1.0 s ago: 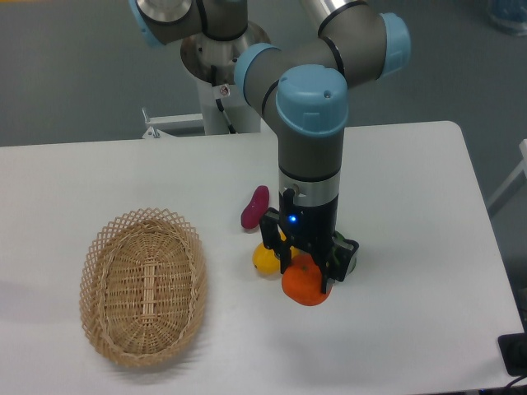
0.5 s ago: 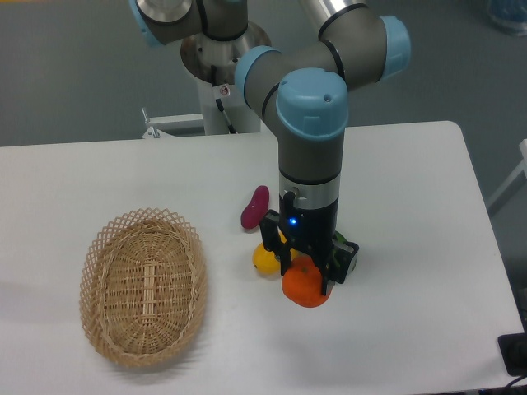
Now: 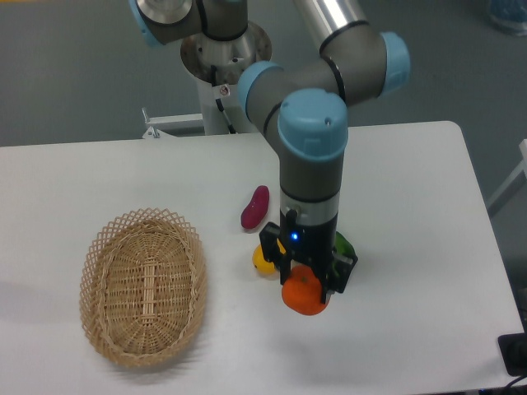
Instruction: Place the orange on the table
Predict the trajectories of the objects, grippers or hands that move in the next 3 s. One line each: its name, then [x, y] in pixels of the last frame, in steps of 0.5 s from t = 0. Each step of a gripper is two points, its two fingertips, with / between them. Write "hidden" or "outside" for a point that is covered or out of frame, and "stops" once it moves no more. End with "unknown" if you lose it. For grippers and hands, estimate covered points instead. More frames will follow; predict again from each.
orange: [305, 291] [290, 315] [275, 325] [266, 320] [264, 319] [267, 321] [268, 322]
gripper: [320, 297]/[289, 283] [307, 329]/[277, 317] [288, 325]/[259, 320] [280, 323]/[252, 317] [279, 320]/[250, 314] [291, 322]/[245, 313] [302, 335]/[252, 326]

